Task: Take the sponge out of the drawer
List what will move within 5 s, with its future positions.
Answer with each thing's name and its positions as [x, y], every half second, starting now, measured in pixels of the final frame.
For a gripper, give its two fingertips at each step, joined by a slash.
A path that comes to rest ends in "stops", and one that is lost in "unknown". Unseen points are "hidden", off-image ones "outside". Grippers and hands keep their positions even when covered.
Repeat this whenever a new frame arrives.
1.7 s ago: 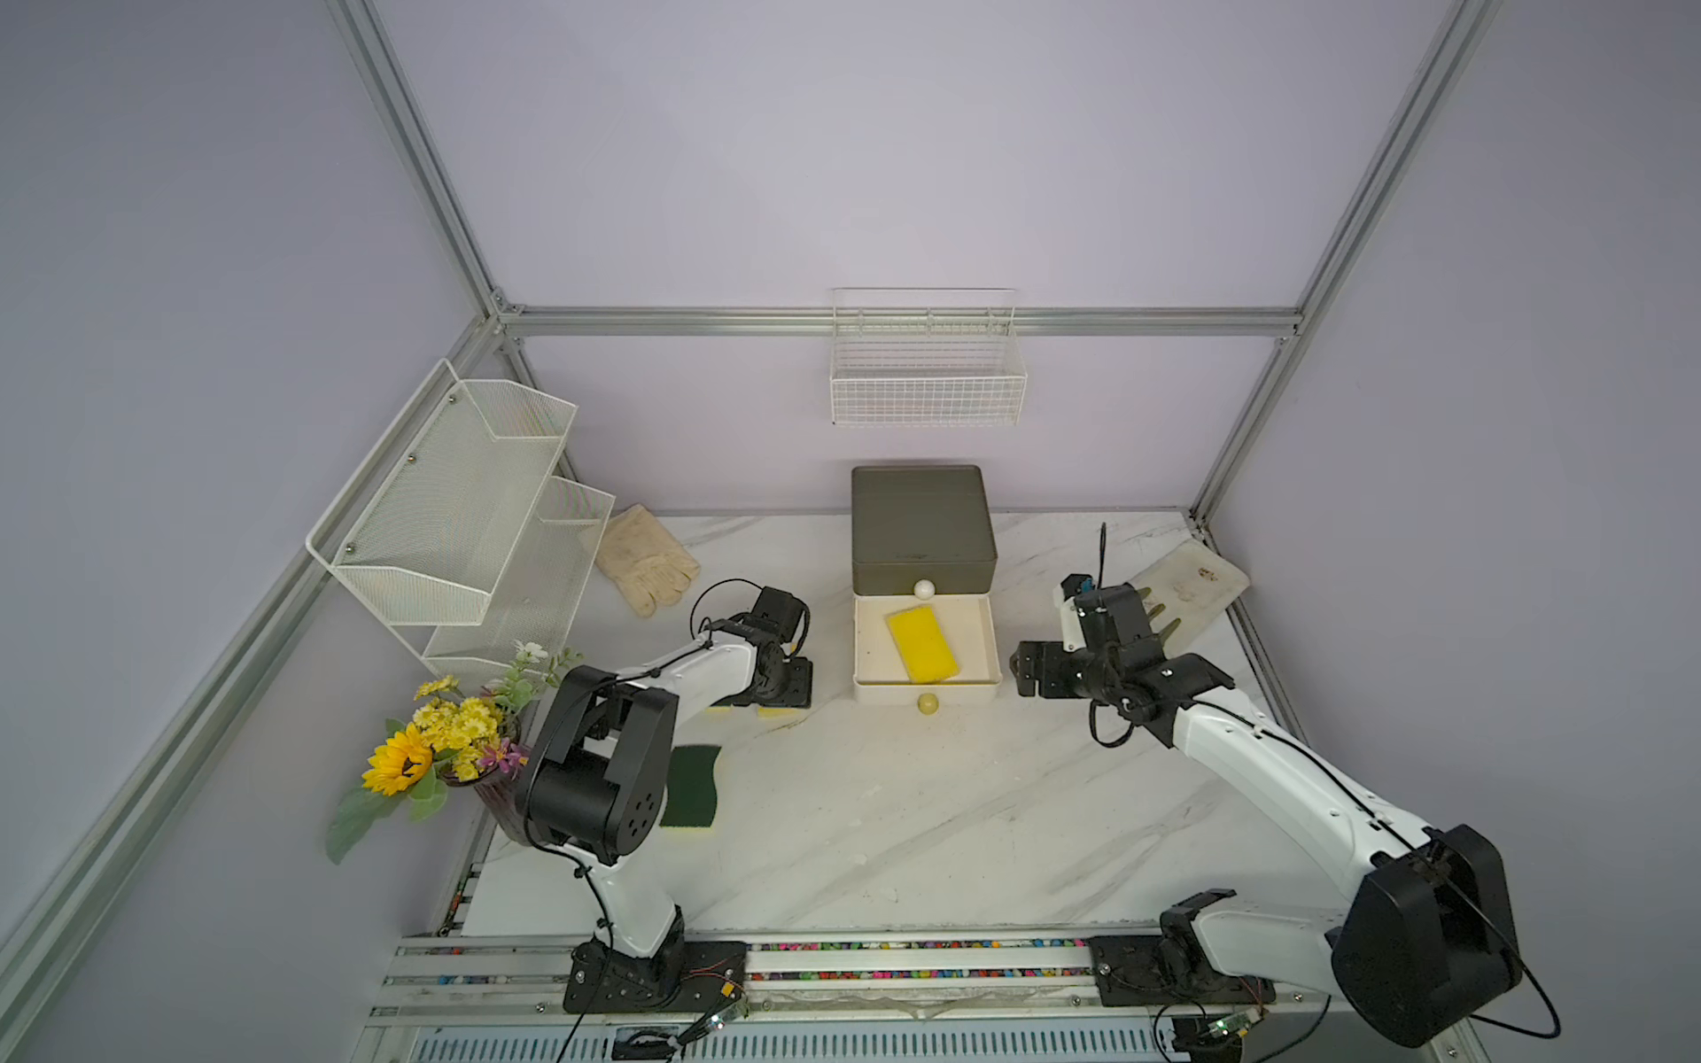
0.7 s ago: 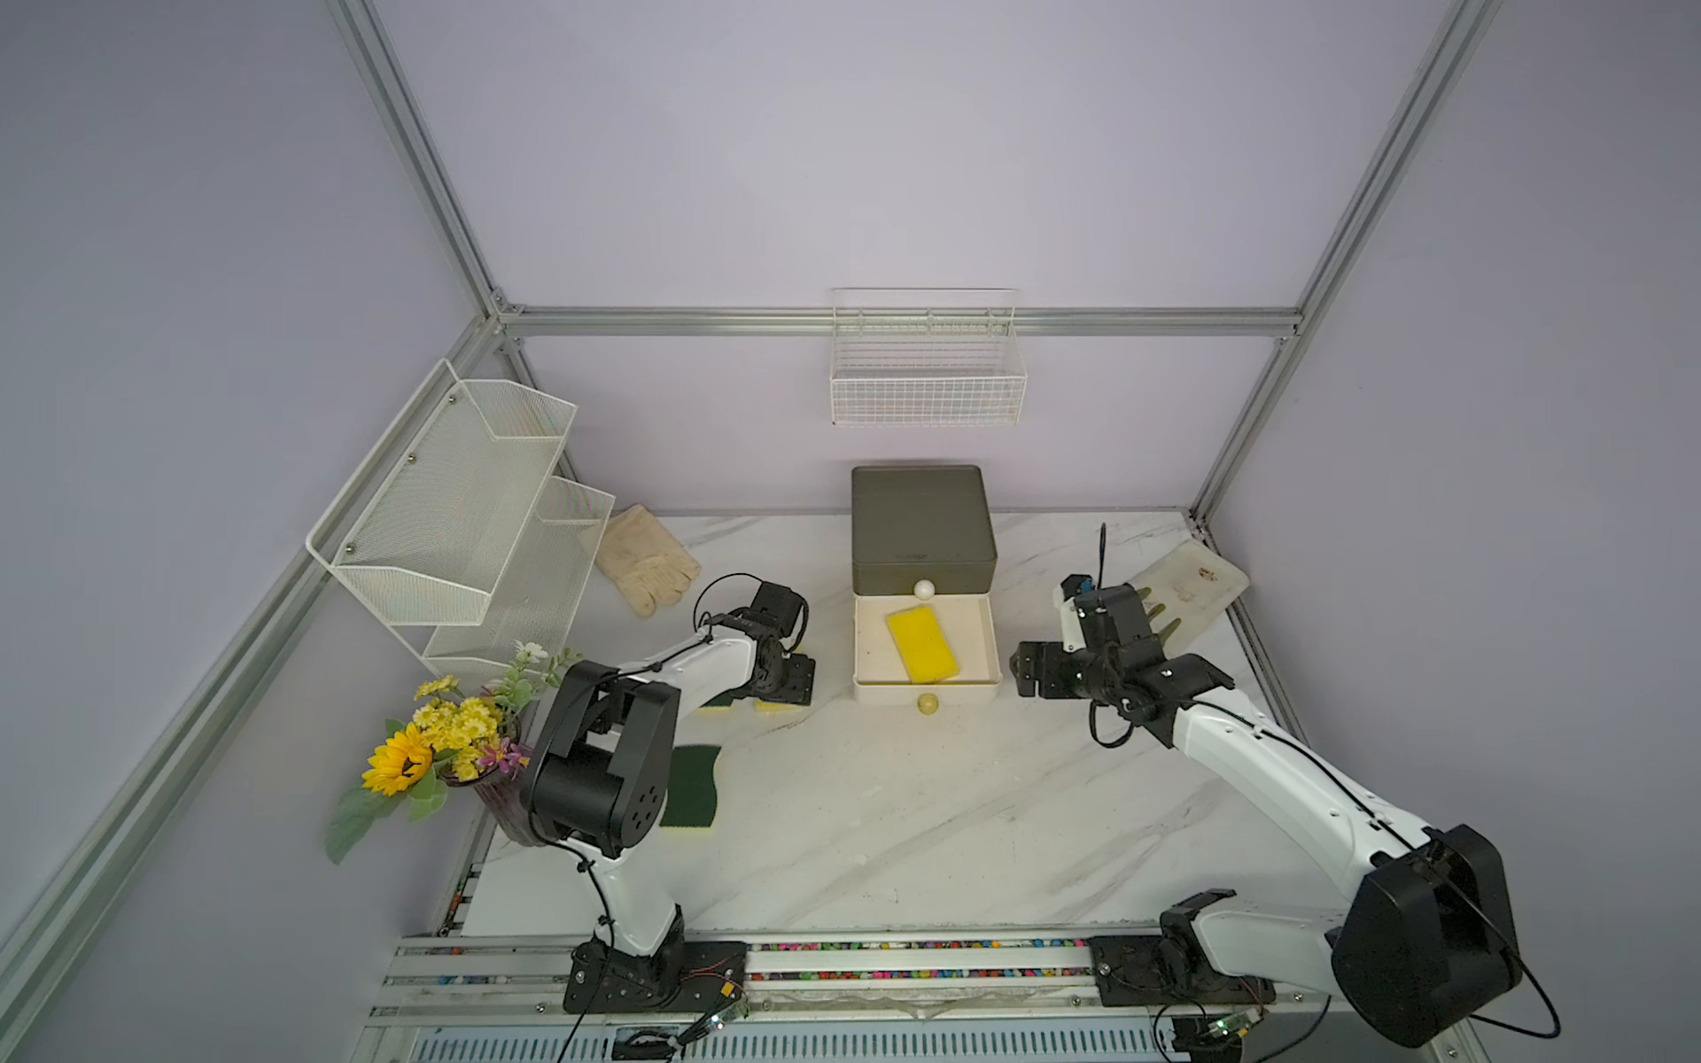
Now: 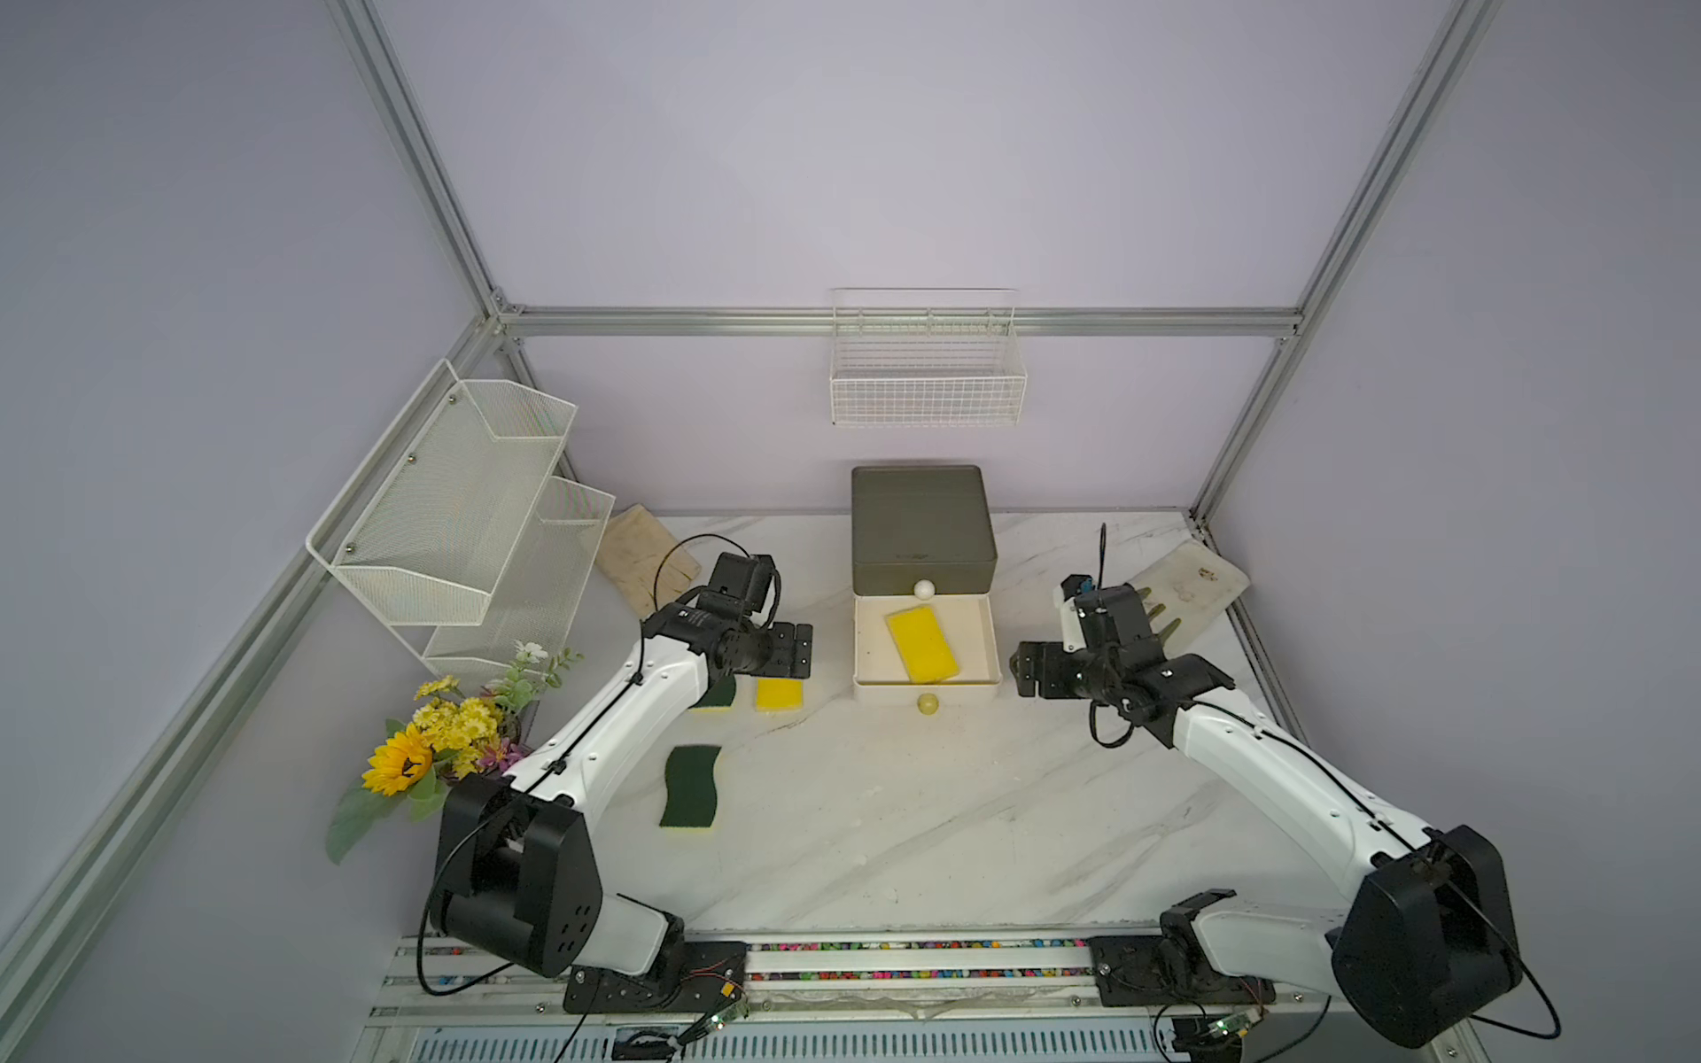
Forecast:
robot's left gripper: [745, 650]/[808, 653] [784, 635]/[856, 639] [872, 643]/[945, 647] [902, 642]/[974, 634] [903, 652]/[972, 640] [897, 662]/[963, 649] stops
robot's right gripper: [1012, 662]/[1070, 662] [1012, 662]/[1070, 662] [1012, 661]/[1070, 661] [1015, 659]/[1073, 658] [1022, 660]/[1081, 660] [1043, 652]/[1104, 656] stops

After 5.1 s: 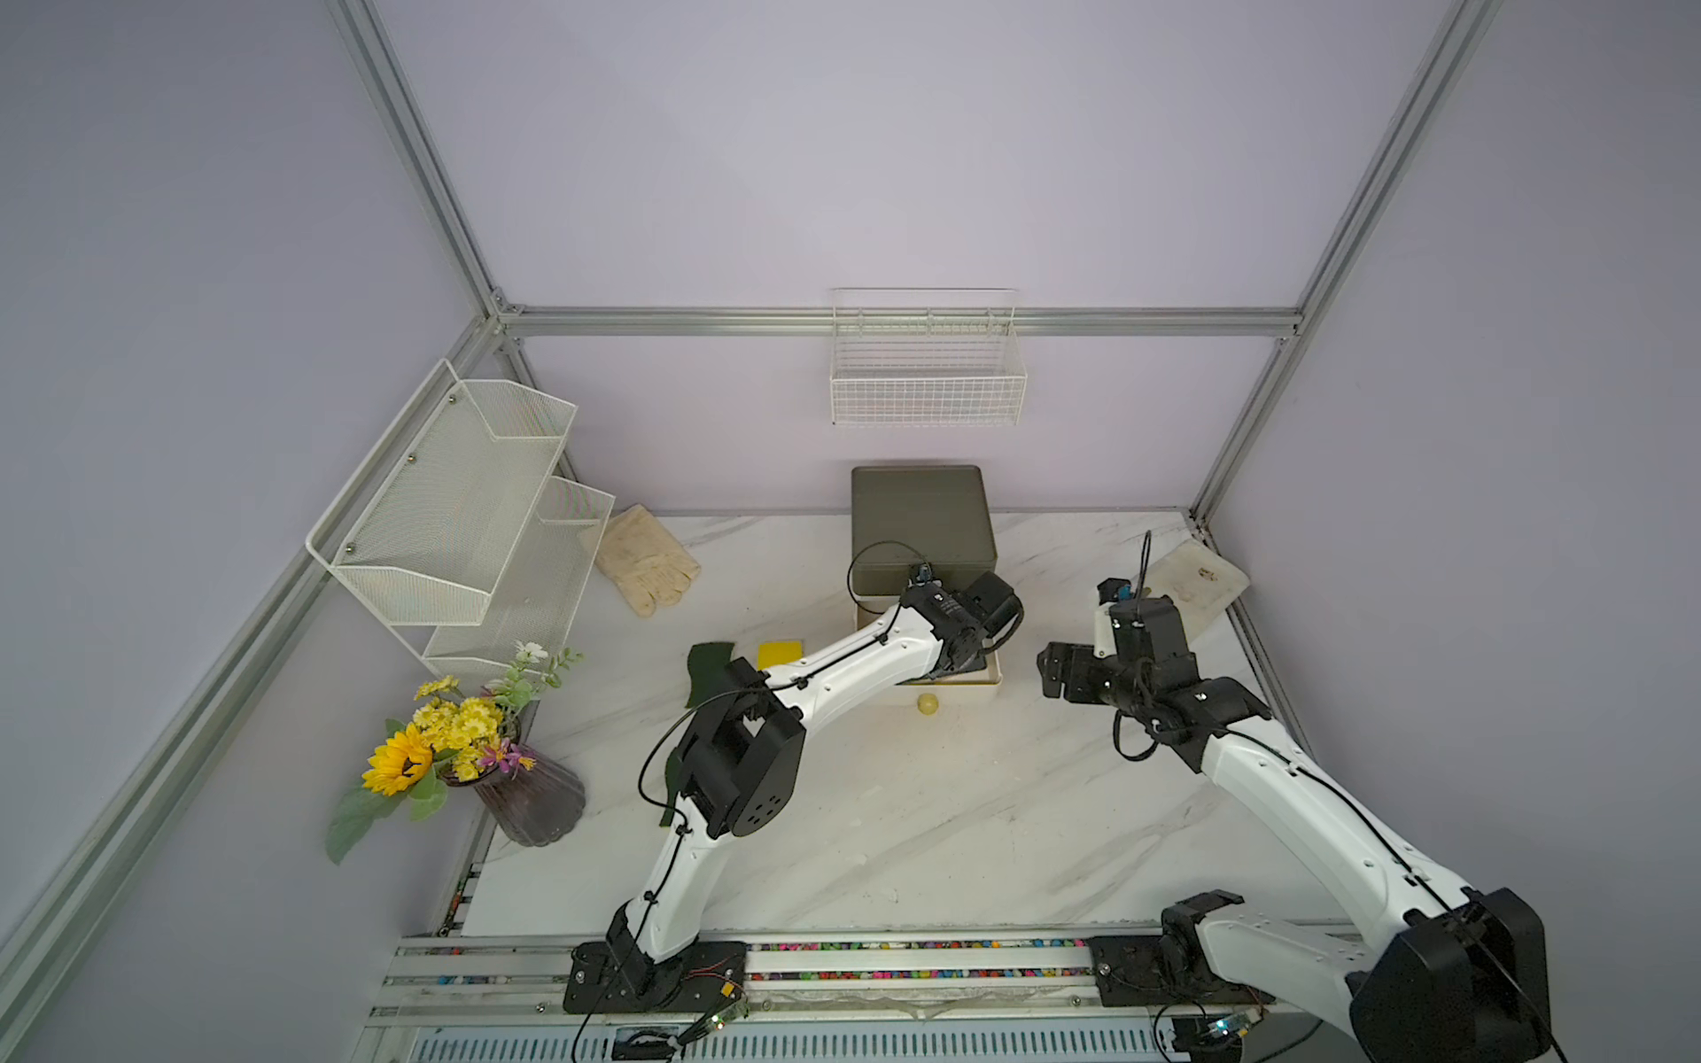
yellow sponge: hidden hidden hidden [928, 637] [928, 637] [920, 660] [914, 675] hidden hidden [784, 792] [784, 792]
robot's left gripper: [904, 663]/[958, 653] [913, 659]/[950, 653] [912, 660]/[947, 655] [916, 647]/[954, 641] [918, 637]/[958, 630] [907, 672]/[948, 667] [880, 692]/[924, 688] [795, 736]/[841, 732] [763, 783]/[807, 780] [760, 795]/[802, 789] [747, 799]/[816, 790]

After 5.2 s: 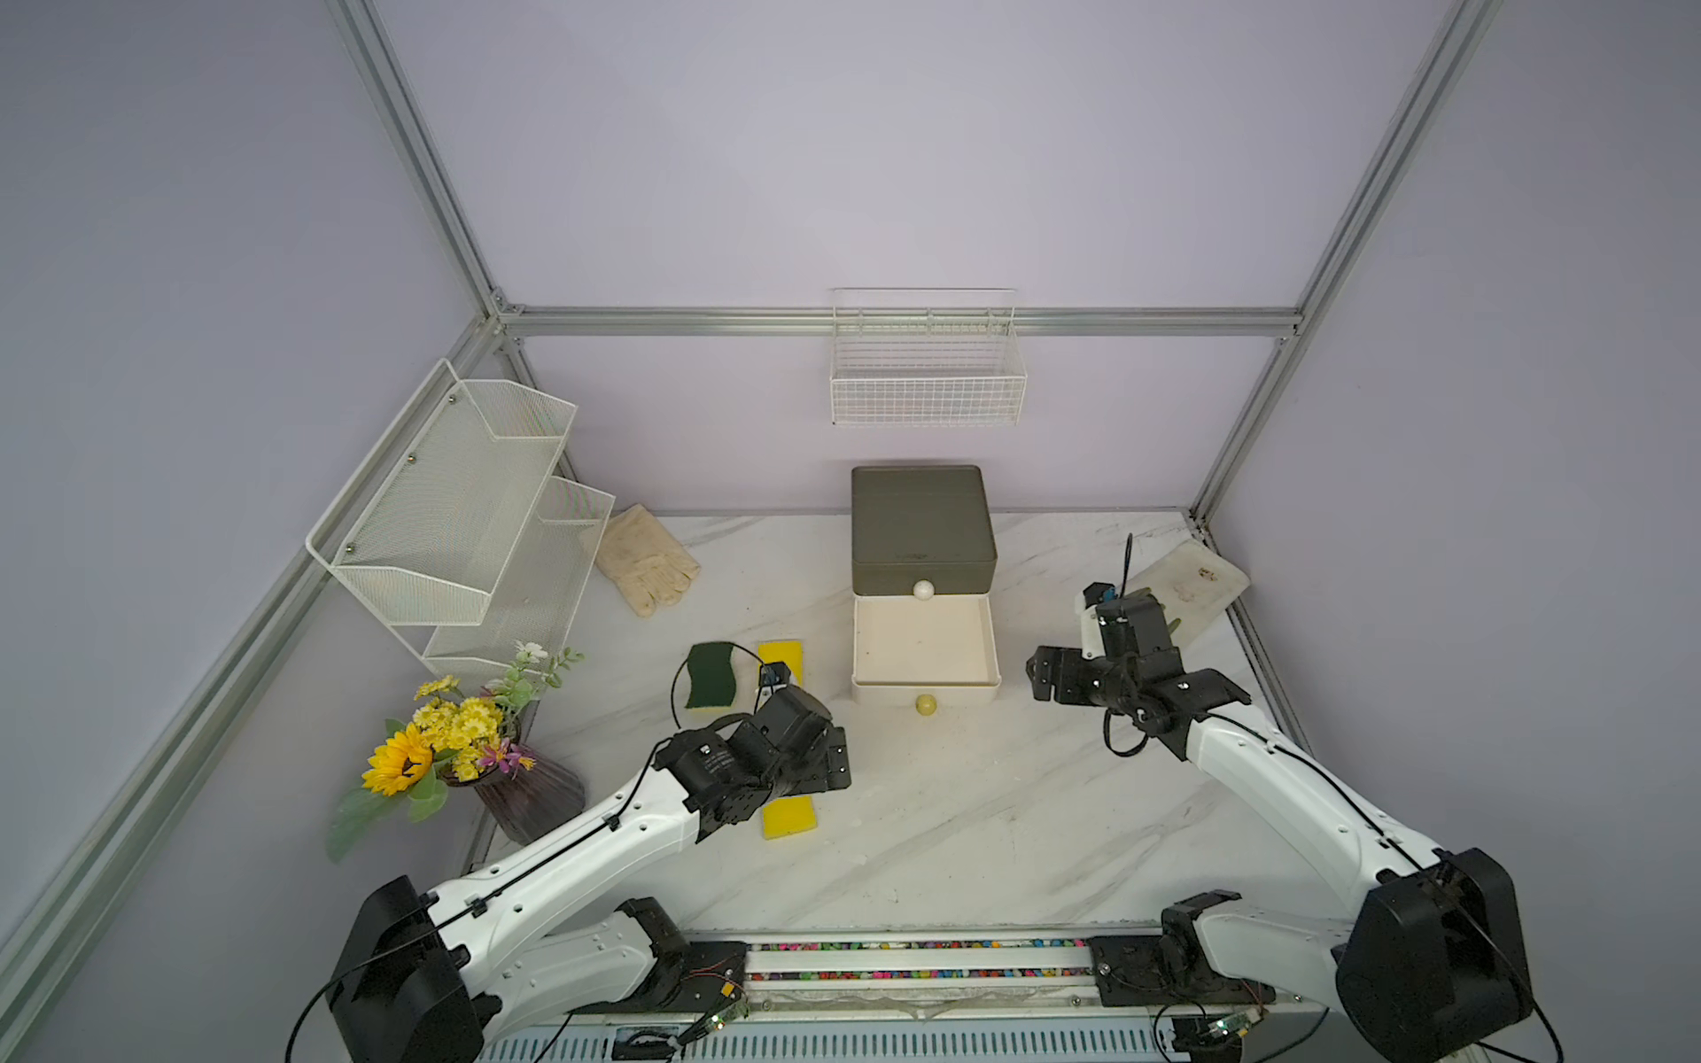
robot's left gripper: [772, 762]/[843, 754] [821, 784]/[889, 783] [841, 802]/[907, 805] [819, 803]/[887, 805] [800, 813]/[869, 815] [817, 775]/[887, 778] [806, 733]/[876, 737] [802, 725]/[871, 725] [811, 721]/[877, 720] [811, 707]/[875, 704] [817, 678]/[880, 675]
robot's right gripper: [1029, 666]/[1087, 670] [1029, 666]/[1087, 670] [1029, 666]/[1087, 670] [1029, 666]/[1087, 670] [1029, 666]/[1087, 670] [1028, 667]/[1086, 670] [1028, 648]/[1083, 653] [994, 686]/[1046, 683] [980, 712]/[1032, 710] [970, 698]/[1024, 696] [958, 671]/[1012, 670]

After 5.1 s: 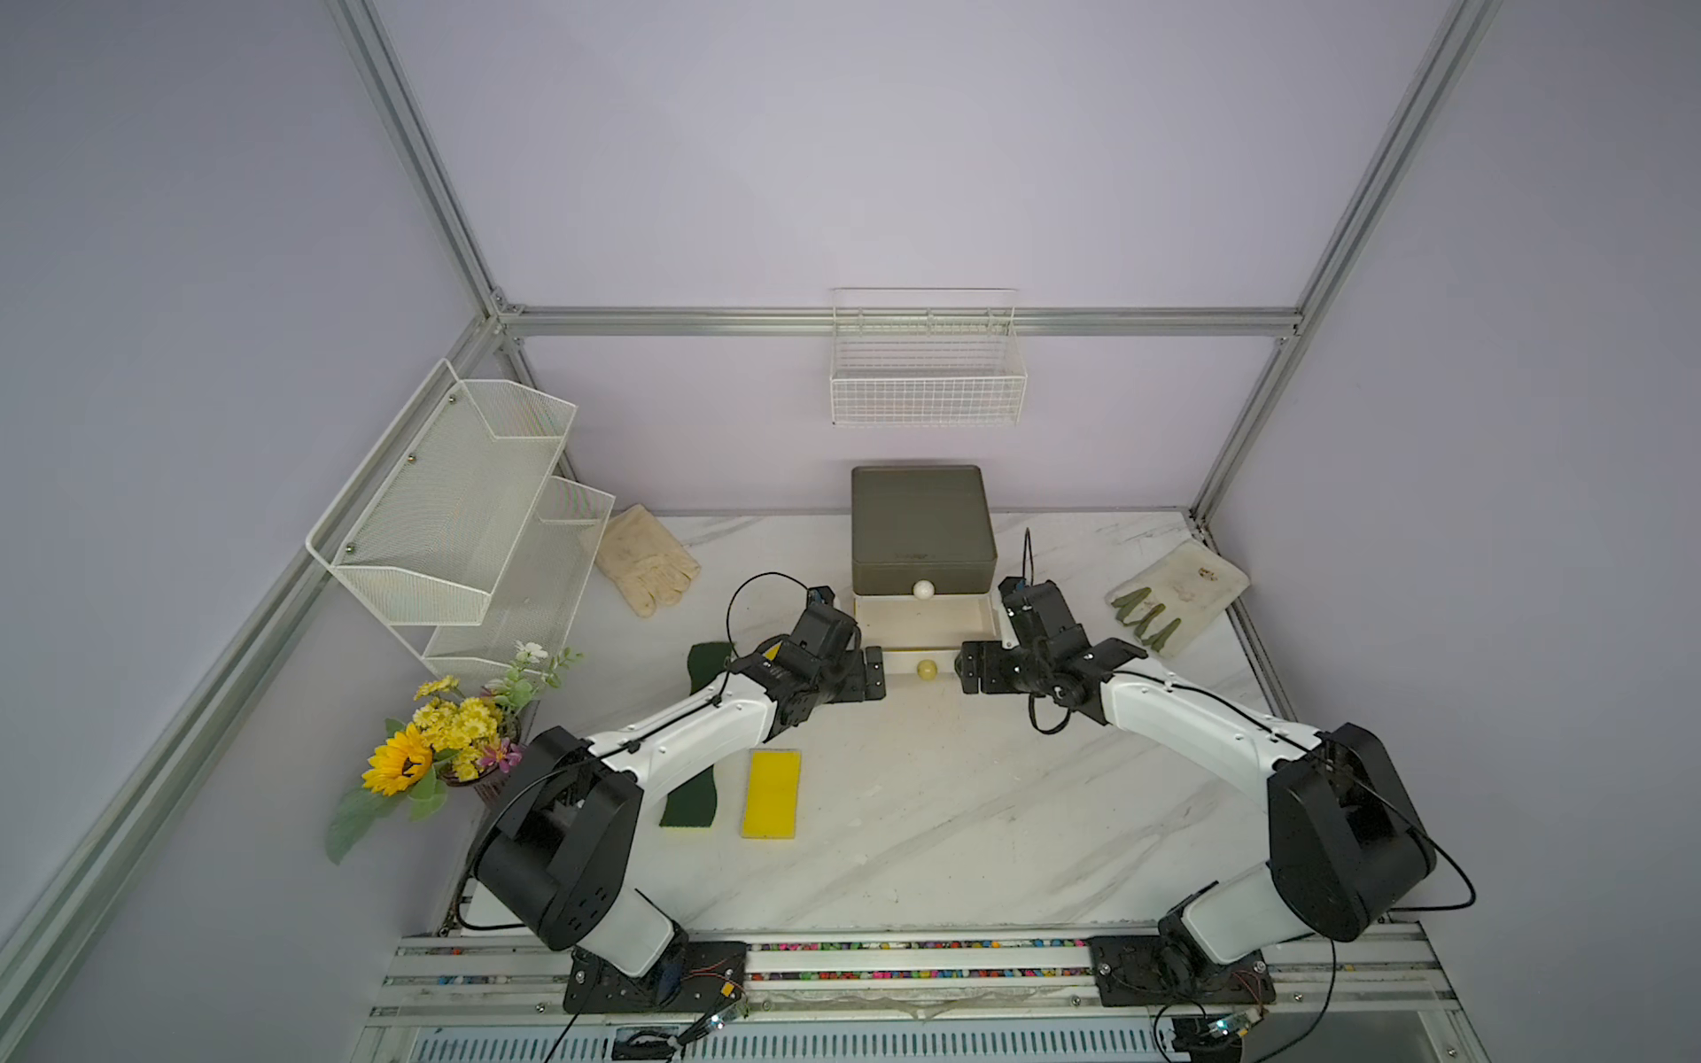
drawer with yellow knob: [925, 622] [923, 607] [924, 598] [927, 594] [928, 589] stops
robot's left gripper: [816, 672]/[879, 668] [819, 651]/[880, 645] [825, 639]/[885, 632] [826, 644]/[884, 636] [826, 633]/[883, 624] [825, 624]/[879, 611] [826, 624]/[880, 611] [827, 626]/[881, 613] [848, 641]/[907, 634] [887, 648]/[947, 648] [893, 655]/[948, 654]
robot's right gripper: [957, 665]/[1011, 663] [952, 644]/[1006, 643] [954, 626]/[1008, 626] [970, 632]/[1024, 635] [982, 619]/[1029, 632] [980, 618]/[1019, 636] [981, 610]/[1015, 632] [977, 610]/[1010, 633] [994, 602]/[1027, 623] [1027, 605]/[1061, 625] [1033, 618]/[1069, 639]

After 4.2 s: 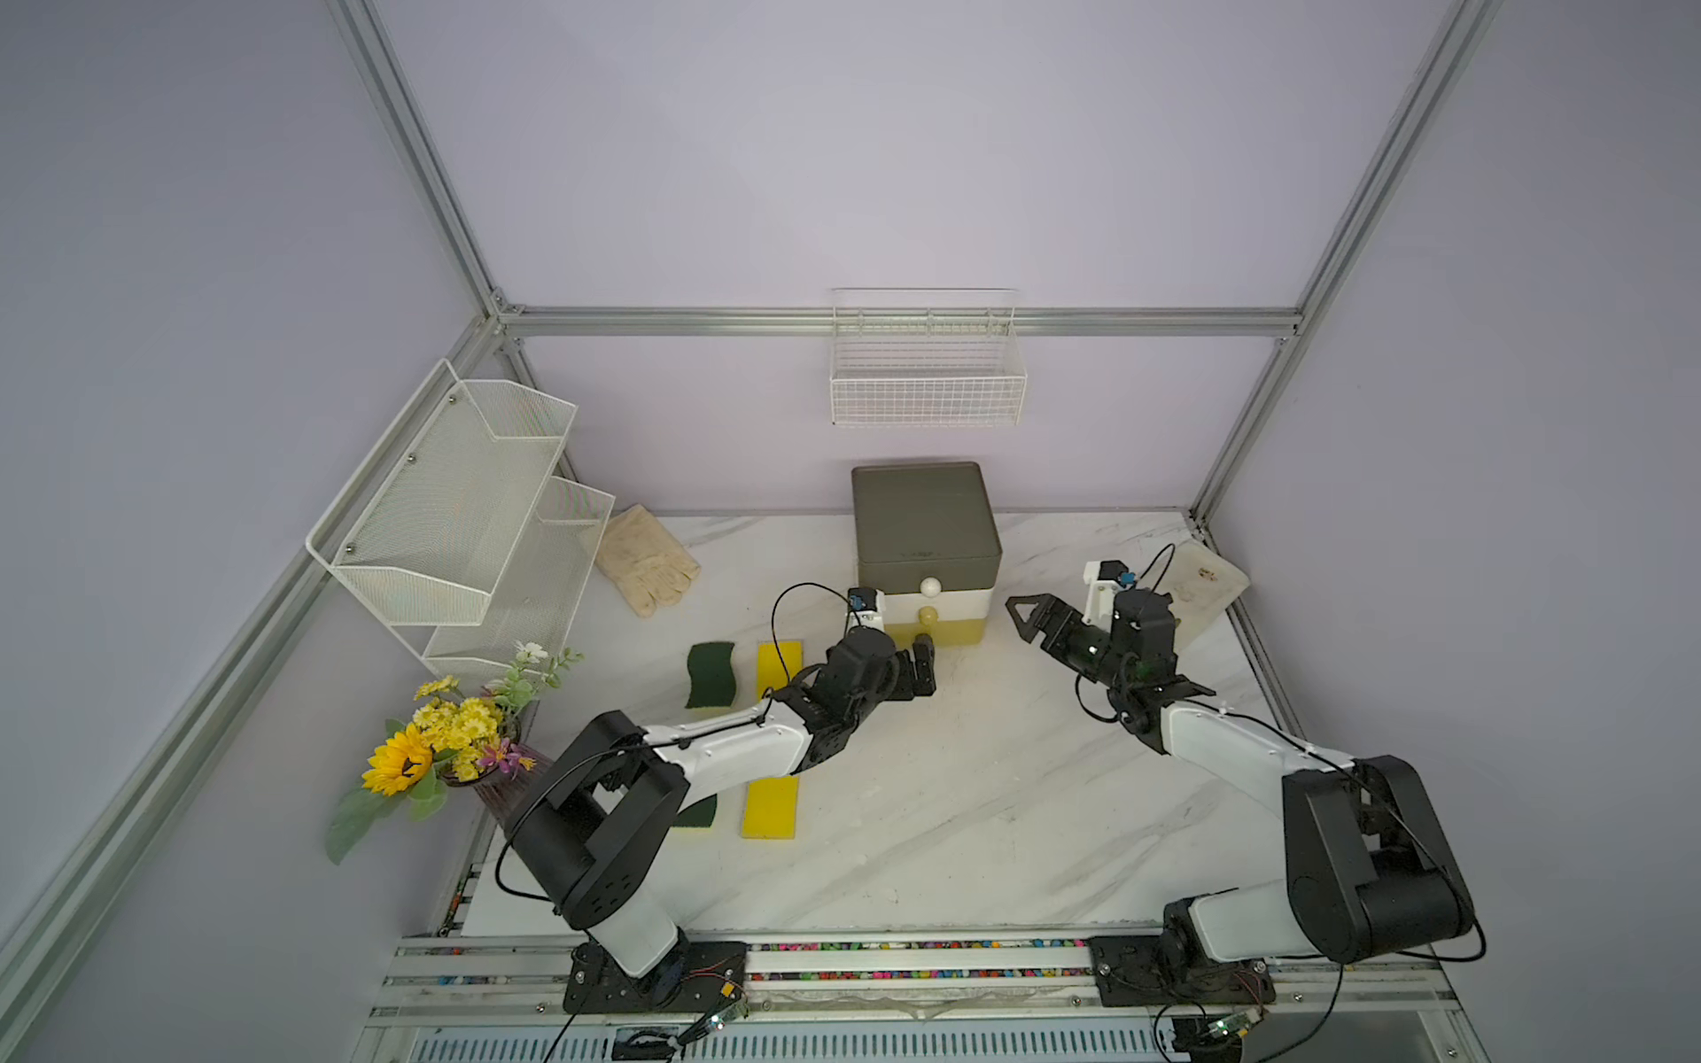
robot's left gripper: [870, 649]/[931, 648] [885, 657]/[944, 657] [901, 650]/[953, 650] [913, 652]/[955, 653] [923, 656]/[942, 656] [932, 656]/[936, 656] [936, 671]/[940, 671] [897, 663]/[934, 663] [799, 629]/[869, 626] [714, 608]/[788, 605] [706, 618]/[779, 619]
robot's right gripper: [1008, 602]/[1042, 623] [1031, 609]/[1067, 630] [1035, 620]/[1071, 641] [1039, 620]/[1075, 641] [1040, 621]/[1076, 642] [1040, 624]/[1076, 645] [1040, 624]/[1076, 646] [1035, 633]/[1070, 652] [948, 656]/[994, 660] [914, 648]/[959, 648] [905, 650]/[944, 649]

